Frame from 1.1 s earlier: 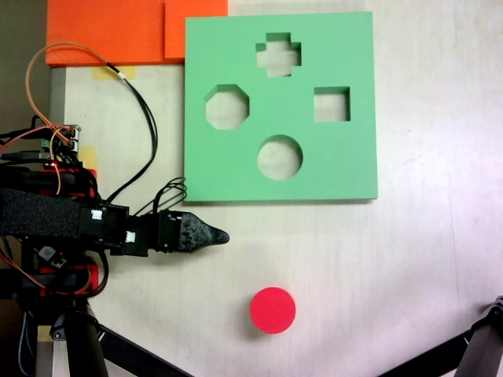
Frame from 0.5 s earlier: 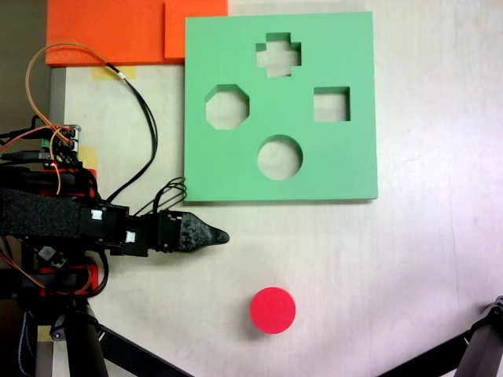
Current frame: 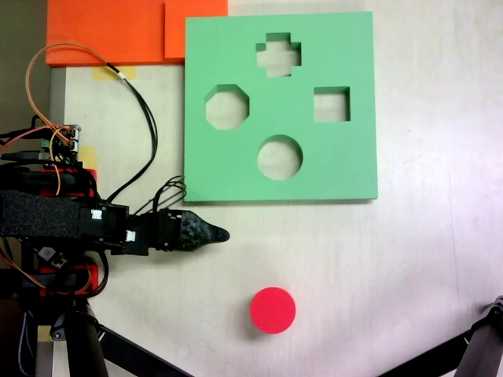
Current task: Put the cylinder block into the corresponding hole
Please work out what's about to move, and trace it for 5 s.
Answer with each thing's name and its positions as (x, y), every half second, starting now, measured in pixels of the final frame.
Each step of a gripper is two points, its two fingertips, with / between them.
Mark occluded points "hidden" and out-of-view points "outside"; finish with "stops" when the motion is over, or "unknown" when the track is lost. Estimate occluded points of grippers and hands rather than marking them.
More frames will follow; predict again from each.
red cylinder block: (273, 310) (273, 310) (273, 310) (273, 310) (273, 310) (281, 308) (276, 306) (274, 266) (272, 197) (273, 154) (278, 150)
black robot gripper: (228, 236)/(228, 234) (234, 219)/(225, 270) (235, 229)/(191, 305) (269, 254)/(212, 324) (298, 275)/(240, 339) (304, 291)/(277, 339) (299, 289)/(272, 337) (297, 244)/(278, 302) (284, 173)/(286, 229) (277, 128)/(292, 184) (280, 126)/(296, 179)

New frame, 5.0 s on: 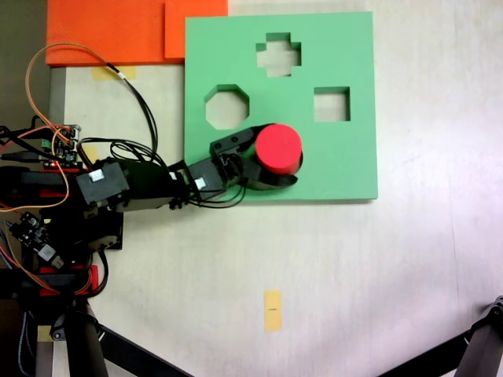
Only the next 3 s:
black robot gripper: (280, 126)/(296, 179) (284, 122)/(301, 174) (279, 125)/(288, 197) (267, 150)/(269, 199) (254, 174)/(255, 204) (242, 196)/(243, 213) (230, 219)/(231, 221)

